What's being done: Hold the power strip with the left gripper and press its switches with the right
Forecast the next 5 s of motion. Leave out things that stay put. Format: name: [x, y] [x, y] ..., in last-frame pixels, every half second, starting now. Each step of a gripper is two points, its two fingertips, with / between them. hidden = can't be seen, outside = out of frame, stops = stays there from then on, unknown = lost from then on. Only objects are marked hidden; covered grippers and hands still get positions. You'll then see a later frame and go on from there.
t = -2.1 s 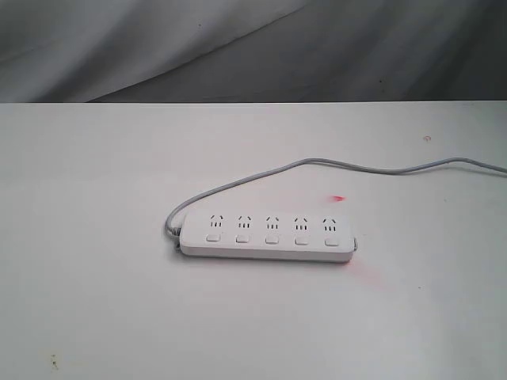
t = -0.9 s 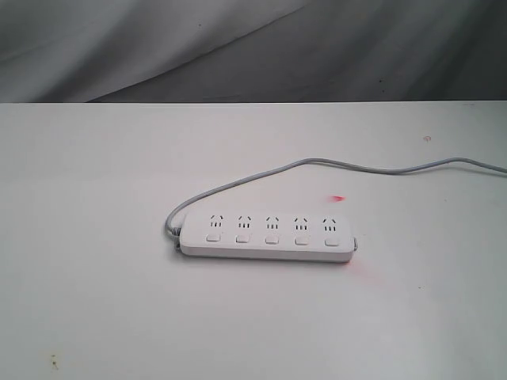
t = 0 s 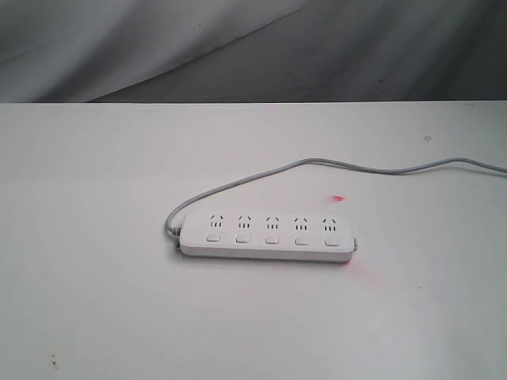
left gripper: outside outside outside [59, 10]/[59, 2] [49, 16]/[49, 5] [58, 58]/[59, 45] [84, 120]/[85, 109] [105, 167]/[107, 157] [124, 197]/[126, 188] [155, 233]/[156, 198] [178, 247]/[179, 203]

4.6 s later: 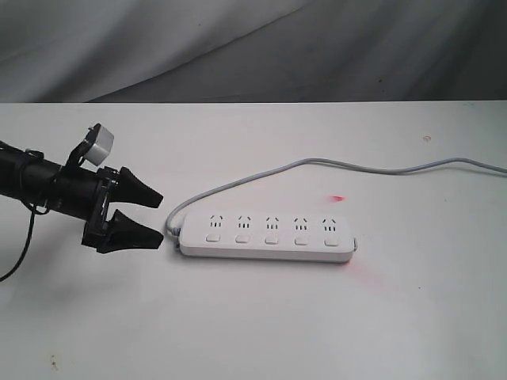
left gripper: [162, 240]/[162, 199] [182, 249]/[183, 204] [200, 255]/[201, 209] stops

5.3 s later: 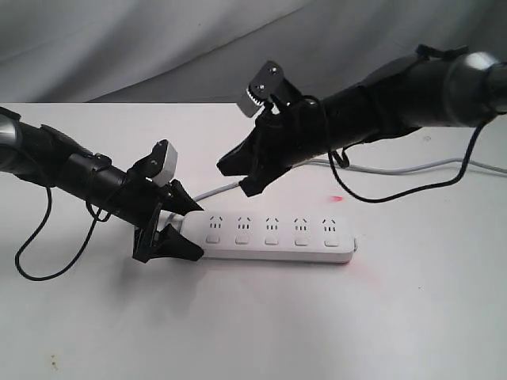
right gripper: [223, 173]/[218, 165] [210, 234]/[204, 227] [214, 240]/[209, 234] [207, 240]/[202, 234] [204, 241]/[199, 234] [210, 241]/[205, 234] [227, 232]/[222, 225] [243, 225]/[238, 218] [235, 244]/[229, 237] [241, 242]/[236, 235] [257, 233]/[252, 226]

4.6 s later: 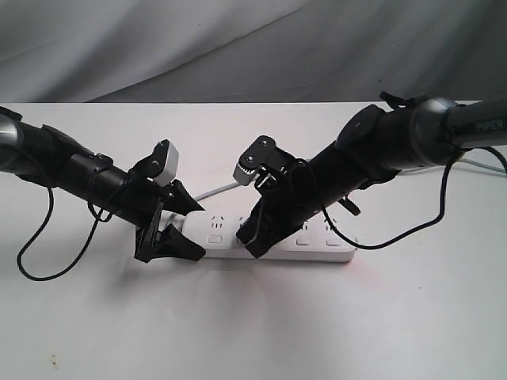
right gripper: [242, 241]/[237, 235] [261, 231]/[256, 224] [280, 220]/[274, 212] [275, 228]/[269, 221] [264, 242]/[259, 234] [261, 242]/[256, 235] [267, 242]/[262, 235] [276, 232]/[271, 225] [284, 216]/[278, 208] [288, 239]/[283, 231] [295, 244]/[289, 237]

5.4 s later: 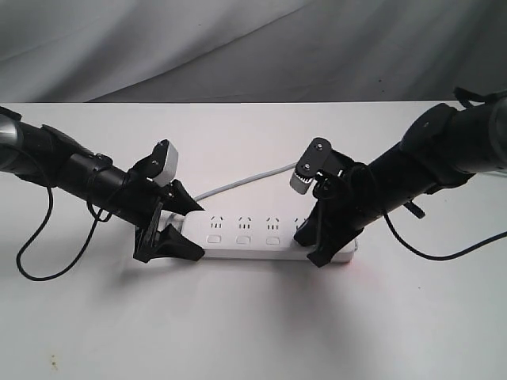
right gripper: [300, 245]/[295, 237] [299, 242]/[293, 235] [300, 242]/[295, 236] [303, 179]/[297, 169] [333, 221]/[327, 212] [330, 230]/[325, 221] [328, 239]/[323, 230] [327, 243]/[321, 235] [325, 209]/[320, 200] [340, 74]/[335, 63] outside

